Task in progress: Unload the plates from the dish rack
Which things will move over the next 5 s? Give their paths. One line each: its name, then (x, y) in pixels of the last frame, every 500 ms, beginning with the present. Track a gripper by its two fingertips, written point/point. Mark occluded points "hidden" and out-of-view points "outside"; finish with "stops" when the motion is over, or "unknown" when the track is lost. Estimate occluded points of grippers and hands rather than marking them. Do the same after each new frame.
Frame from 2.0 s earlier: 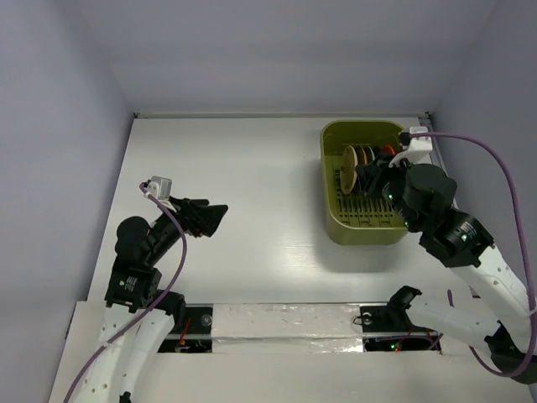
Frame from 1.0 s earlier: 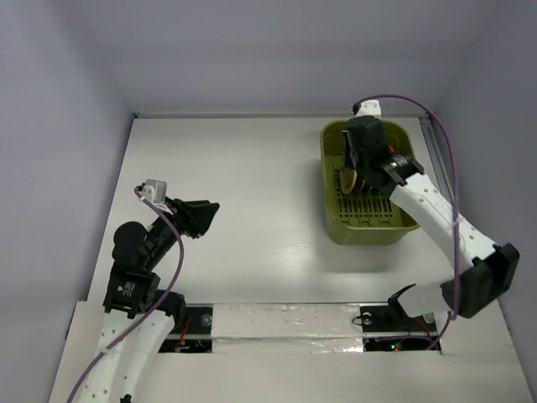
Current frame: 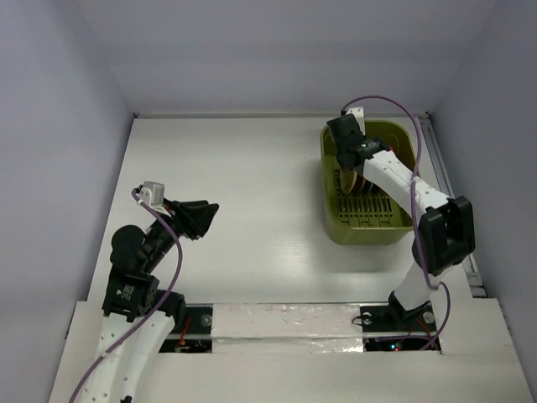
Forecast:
cream plate: (348, 170) (349, 169) (344, 159) (339, 139) (246, 190) (239, 200) (246, 205) stops
right gripper: (343, 165)/(352, 165) (346, 165)/(351, 165) (342, 157)/(347, 157) (349, 141)/(353, 143) (260, 182)/(262, 186) (253, 191)/(254, 195) (256, 187)/(262, 187) (341, 161)/(352, 164) (350, 170)/(359, 170) (353, 168)/(359, 168) (354, 157)/(359, 157)

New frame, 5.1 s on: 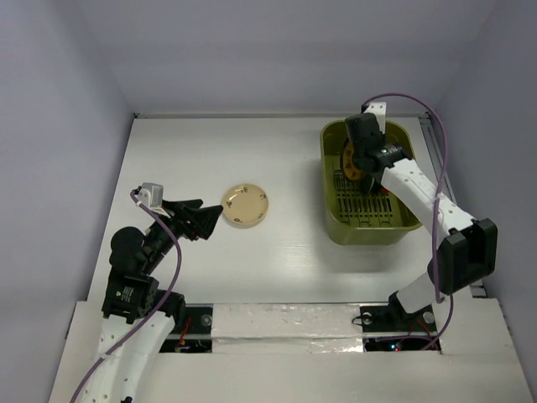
yellow patterned plate: (353, 157) (343, 138) (246, 185) (242, 201) stops
blue patterned plate: (368, 169) (368, 169) (368, 169) (368, 169) (368, 169) hidden (368, 169) (367, 168) (364, 161) (344, 145) (268, 172)
right gripper: (354, 155)/(359, 155) (359, 142)/(363, 144) (265, 179)/(267, 184) (259, 194)/(261, 198) (266, 189)/(272, 193) (332, 162)/(343, 165) (359, 171)/(369, 171) (362, 166)/(369, 166) (362, 160)/(367, 160) (352, 149)/(356, 151) (285, 170)/(288, 174)

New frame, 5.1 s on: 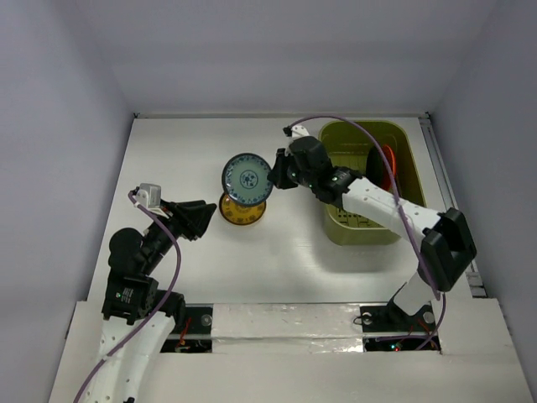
blue patterned plate: (248, 180) (246, 190) (243, 203) stops
black plate: (375, 169) (375, 169) (375, 169) (375, 169) (375, 169) (375, 169) (375, 169) (375, 169) (374, 168) (372, 161) (336, 150)
right gripper: (268, 175)/(270, 180) (265, 186)/(267, 190) (260, 197)/(265, 200) (276, 189)/(286, 193) (328, 172)/(338, 177) (365, 172)/(374, 175) (368, 171)/(377, 174) (369, 168)/(376, 169) (370, 165)/(376, 165) (371, 158)/(376, 158) (348, 150)/(352, 152)

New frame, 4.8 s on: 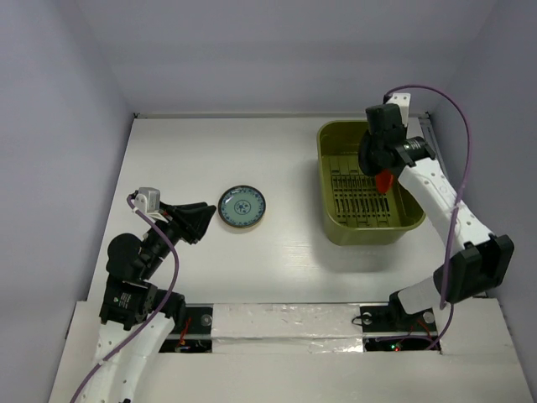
black plate: (371, 151) (285, 148) (242, 183) (239, 202) (242, 206) stops
orange plate: (384, 169) (384, 169) (384, 169) (384, 169) (384, 169) hidden (384, 169) (383, 165) (358, 149) (253, 172) (240, 198)
right gripper: (372, 150)/(377, 150) (312, 149)/(315, 154) (265, 180)/(268, 184) (261, 196)/(262, 201) (264, 200)/(268, 205) (356, 160)/(365, 163) (376, 168)/(386, 168) (378, 162)/(383, 162) (362, 150)/(367, 151) (274, 173)/(277, 177) (256, 195)/(260, 199)

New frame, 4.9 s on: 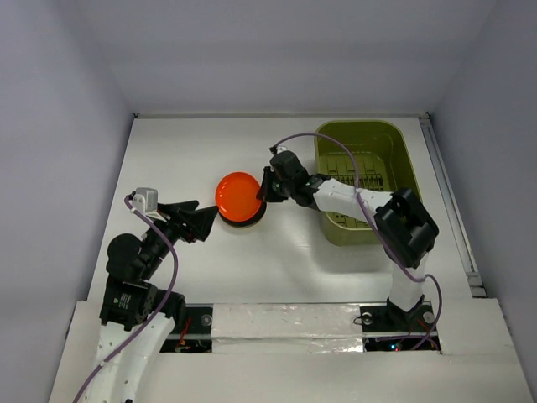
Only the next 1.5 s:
left gripper: (218, 207)/(198, 201) (218, 207)/(196, 201) (217, 203)/(191, 198) (205, 191)/(175, 183)
right gripper: (258, 194)/(259, 198) (250, 198)/(264, 201) (276, 191)/(296, 195) (406, 165)/(428, 169)

